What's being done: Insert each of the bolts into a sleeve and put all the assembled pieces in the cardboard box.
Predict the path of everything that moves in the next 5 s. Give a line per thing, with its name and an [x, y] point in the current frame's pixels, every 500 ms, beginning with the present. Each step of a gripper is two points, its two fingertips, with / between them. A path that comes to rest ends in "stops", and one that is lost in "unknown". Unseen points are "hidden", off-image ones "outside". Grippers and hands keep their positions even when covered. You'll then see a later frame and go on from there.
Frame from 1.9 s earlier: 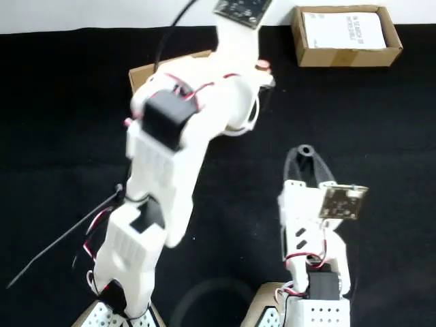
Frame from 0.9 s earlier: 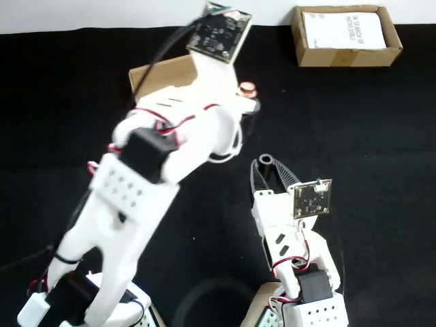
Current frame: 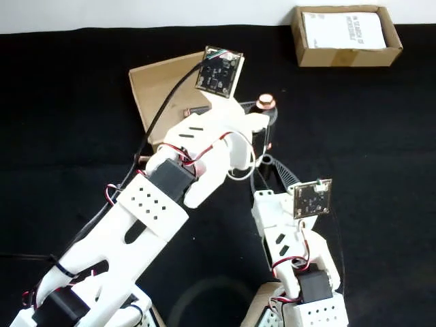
copper bolt: [267, 123] [268, 139] [268, 155] [266, 170] [274, 159] [252, 119] [229, 103] [219, 108] [209, 113] [210, 113] [213, 112]
black sleeve: [266, 166] [266, 167] hidden [267, 171] [274, 153] hidden hidden hidden hidden hidden [208, 111]
left gripper: [260, 104]/[273, 109] [263, 123]/[277, 128] [263, 142]/[276, 148] [255, 161]/[279, 179] [188, 140]/[207, 150] [103, 134]/[110, 134] [74, 154]/[80, 154] [73, 170]/[79, 170] [71, 186]/[78, 187] [36, 226]/[43, 226] [10, 255]/[16, 255]
right gripper: [255, 161]/[274, 159] [256, 162]/[274, 161] [258, 164]/[278, 163] [257, 163]/[277, 162] [262, 144]/[285, 145] [243, 115]/[261, 111] [221, 107]/[234, 98] [210, 115]/[221, 101] [199, 122]/[209, 105] [155, 171]/[169, 152] [118, 209]/[137, 188]

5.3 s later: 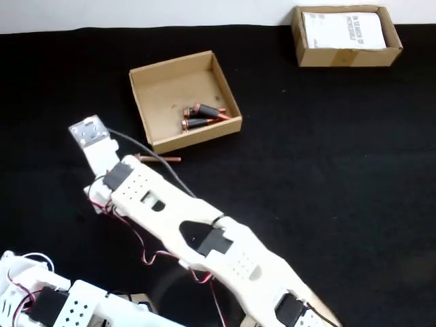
left gripper: [11, 258]/[17, 257] [11, 258]/[17, 257] [19, 252]/[25, 251] [51, 227]/[59, 226] [81, 191]/[95, 188] [89, 171]/[107, 164] [105, 169]/[126, 157] [120, 167]/[146, 150] [123, 172]/[148, 155] [128, 174]/[149, 158] [132, 169]/[154, 150]
right gripper: [109, 213]/[131, 191] [114, 206]/[129, 191] [127, 179]/[140, 170] [166, 131]/[180, 123] [223, 122]/[238, 118] [265, 155]/[280, 153] [278, 174]/[293, 174] [290, 194]/[307, 196] [292, 197]/[308, 200] stops

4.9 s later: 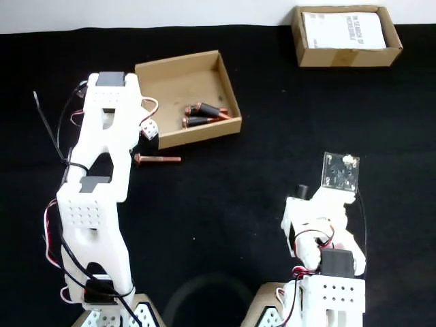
copper bolt: [157, 159] [158, 161] [157, 162] [172, 132] hidden hidden [219, 116] [229, 111] [240, 107] [245, 117] [248, 140]
black sleeve: [301, 193] [301, 193] [301, 193] [289, 181] [264, 170] [255, 163] [251, 158] [249, 154] [247, 150] stops
copper bolt with black sleeve: [206, 110] [209, 111] [209, 111] [209, 111] [209, 111] [209, 111] [210, 108] [211, 100] [212, 93] [208, 98] [207, 99]
left gripper: [131, 168]/[154, 149] [138, 170]/[154, 154] [144, 154]/[154, 147] [167, 119]/[176, 119] [159, 100]/[172, 105] [183, 99]/[198, 104] [207, 98]/[224, 104] [217, 93]/[234, 99] [227, 89]/[245, 95] [234, 96]/[251, 102] [239, 123]/[255, 131]
right gripper: [292, 198]/[309, 201] [292, 199]/[309, 202] [292, 199]/[309, 202] [279, 185]/[298, 188] [254, 173]/[273, 173] [244, 166]/[263, 164] [240, 161]/[259, 157] [238, 158]/[257, 153] stops

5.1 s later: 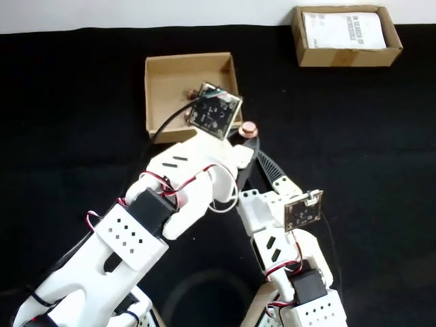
black sleeve: hidden hidden [213, 112] [213, 112] hidden hidden hidden hidden [202, 110] stops
copper bolt: [248, 145] [250, 158] [256, 164] [259, 164] hidden hidden hidden hidden [218, 108] stops
black sleeve: [248, 151] [250, 155] [255, 161] [259, 160] hidden hidden hidden hidden [215, 106] stops
copper bolt with black sleeve: [206, 99] [206, 99] [206, 99] [206, 99] hidden hidden hidden hidden [211, 92] stops
left gripper: [240, 130]/[255, 138] [219, 139]/[237, 149] [171, 140]/[179, 143] [122, 150]/[127, 151] [111, 163]/[117, 164] [100, 176]/[107, 177] [96, 181]/[103, 183] [96, 181]/[103, 183] [96, 181]/[103, 183] [96, 183]/[103, 184] [102, 190]/[109, 191]
right gripper: [238, 155]/[258, 150] [240, 158]/[257, 153] [245, 162]/[263, 160] [242, 155]/[260, 151] [229, 138]/[242, 128] [215, 121]/[224, 105] [207, 113]/[218, 95] [207, 107]/[220, 89] [214, 81]/[230, 67] [236, 55]/[253, 50] [285, 146]/[293, 143]

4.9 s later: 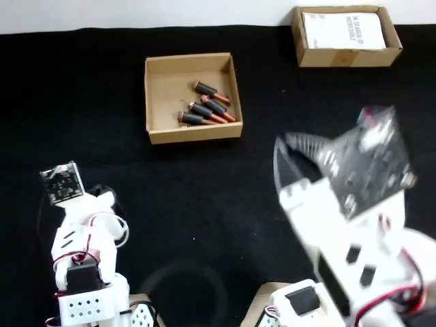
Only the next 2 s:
left gripper: [98, 185]/[105, 187] [118, 209]/[124, 211] [101, 221]/[107, 221] [106, 231]/[112, 231] [106, 232]/[112, 232]
right gripper: [279, 138]/[287, 135] [310, 174]/[317, 175] [286, 207]/[292, 207] [260, 214]/[266, 213] [264, 235]/[270, 234]

